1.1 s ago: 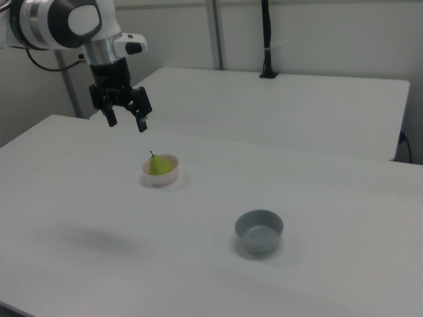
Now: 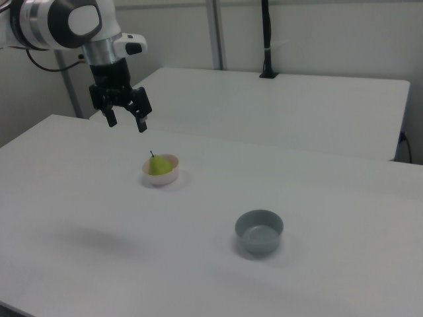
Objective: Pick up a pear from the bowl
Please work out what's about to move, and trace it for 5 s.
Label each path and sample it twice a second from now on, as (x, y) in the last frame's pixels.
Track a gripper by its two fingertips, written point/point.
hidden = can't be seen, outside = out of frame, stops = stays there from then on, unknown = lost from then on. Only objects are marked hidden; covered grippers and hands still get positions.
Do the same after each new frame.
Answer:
gripper: (143, 131)/(116, 126) (143, 131)/(116, 126) (143, 131)/(116, 126) (150, 131)/(123, 127) (161, 138)/(135, 135) (161, 154)/(137, 151) (166, 160)/(143, 159) (166, 160)/(149, 161) (166, 162)/(150, 162) stops

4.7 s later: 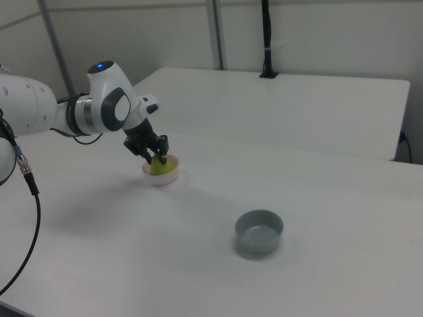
green pear: (161, 167) (161, 167) (161, 164) (160, 158) (171, 172) (182, 187) (186, 203) (189, 220) (190, 225) stops
gripper: (165, 162)/(152, 163) (164, 162)/(152, 163) (163, 158)/(151, 159) (161, 148)/(149, 149) (173, 148)/(160, 148) (188, 181)/(173, 181) (192, 205)/(177, 205) (200, 211)/(180, 210) (204, 193)/(174, 193) (176, 156)/(149, 156) (141, 141)/(116, 138)

